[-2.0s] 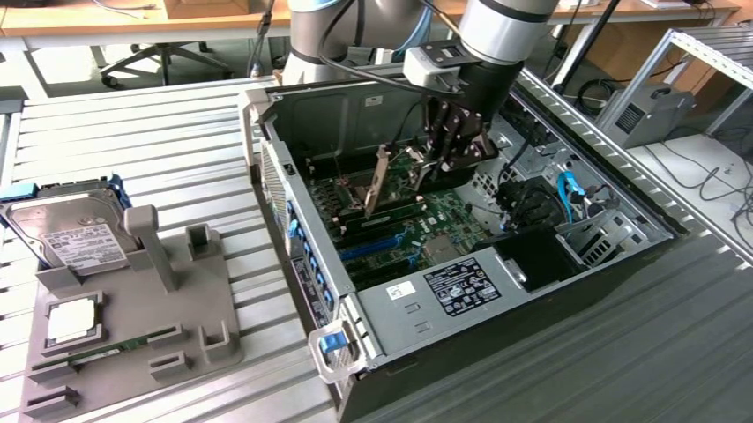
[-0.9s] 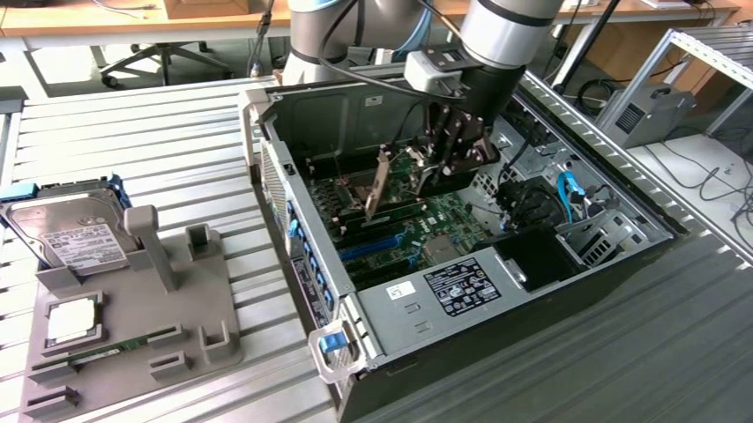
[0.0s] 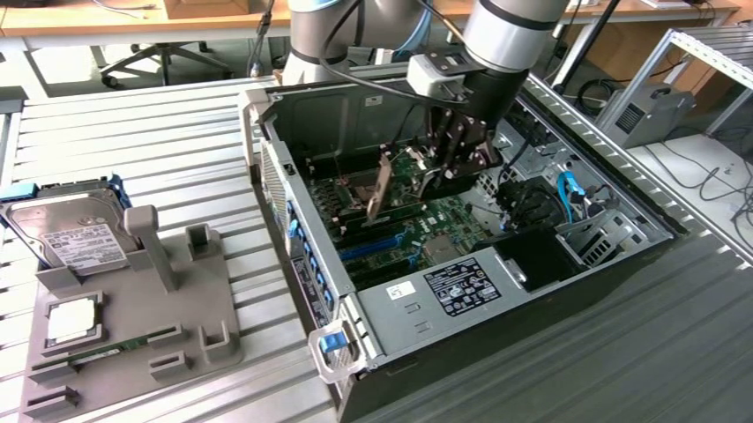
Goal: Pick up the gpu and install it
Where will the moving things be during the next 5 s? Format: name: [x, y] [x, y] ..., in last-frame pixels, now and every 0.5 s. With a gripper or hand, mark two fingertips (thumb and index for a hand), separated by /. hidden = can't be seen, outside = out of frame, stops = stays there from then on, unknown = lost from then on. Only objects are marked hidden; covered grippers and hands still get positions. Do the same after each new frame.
graphics card with metal bracket: [426, 183] [427, 185] [428, 186] [429, 187] [430, 188] [430, 190] [434, 194] [438, 201] [441, 207] [442, 213] [442, 220]
gripper: [436, 174]/[442, 182] [437, 175]/[443, 184] [438, 177]/[444, 186] [438, 178]/[445, 187] [439, 180]/[446, 189] [440, 181]/[447, 190] [441, 182]/[447, 191] [443, 187]/[450, 196] [451, 200]/[457, 209] [454, 209]/[461, 218] [450, 210]/[456, 220]

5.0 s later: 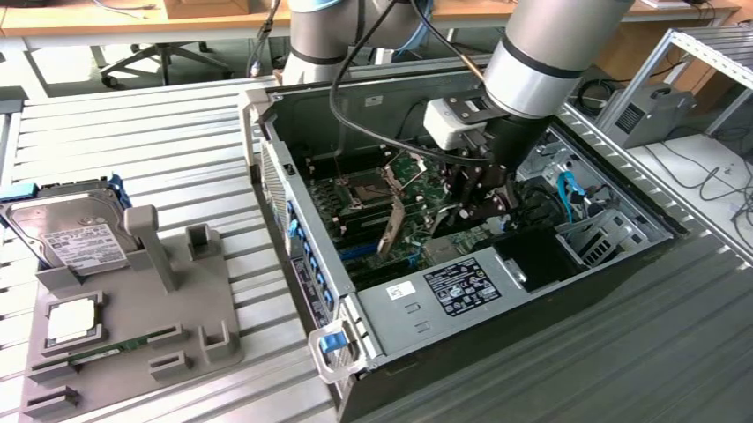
graphics card with metal bracket: [442, 220] [430, 216] [418, 213] [402, 209] [390, 208] [384, 211] [378, 215] [372, 219] [369, 224] [367, 228] [368, 231]
gripper: [450, 210]/[456, 220] [442, 202]/[448, 211] [426, 199]/[432, 209] [412, 201]/[418, 210] [399, 201]/[405, 211] [392, 207]/[398, 216] [387, 210]/[393, 220] [381, 212]/[386, 221] [376, 217]/[381, 227] stops

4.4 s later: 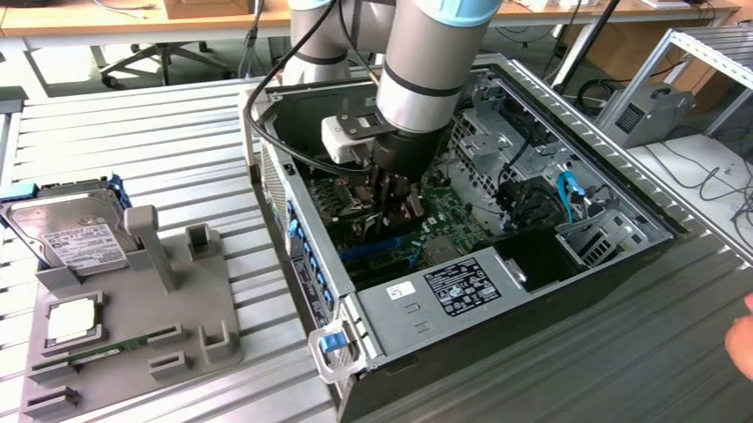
human hand: [739, 322]/[747, 298] [737, 318]/[745, 295] [735, 315]/[743, 291] [733, 311]/[741, 288] [731, 307]/[739, 284] outside outside outside outside outside outside
gripper: [376, 220]/[381, 229] [376, 222]/[382, 231] [376, 223]/[381, 232] [376, 226]/[381, 236] [375, 229]/[380, 238] [374, 227]/[381, 240] [376, 218]/[383, 232] [377, 211]/[385, 225] [393, 214]/[394, 215] [404, 211]/[404, 211] [408, 210]/[408, 210]

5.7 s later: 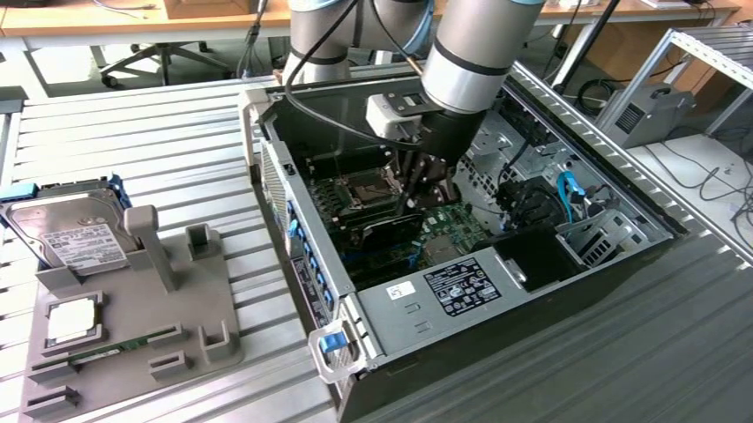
gripper: [407, 210]/[407, 210] [391, 215]/[392, 215] [382, 219]/[383, 220] [374, 224]/[374, 224] [363, 222]/[363, 222] [362, 223]/[363, 224] [362, 225]/[362, 225] [362, 225]/[362, 226] [363, 223]/[363, 223] [369, 220]/[369, 220] [384, 215]/[384, 216]

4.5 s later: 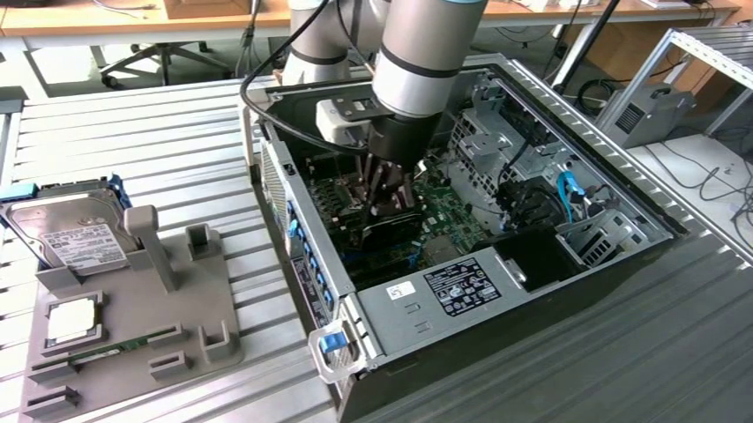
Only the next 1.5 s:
gripper: [369, 220]/[369, 220] [384, 215]/[384, 216] [395, 212]/[395, 213] [401, 207]/[401, 207]

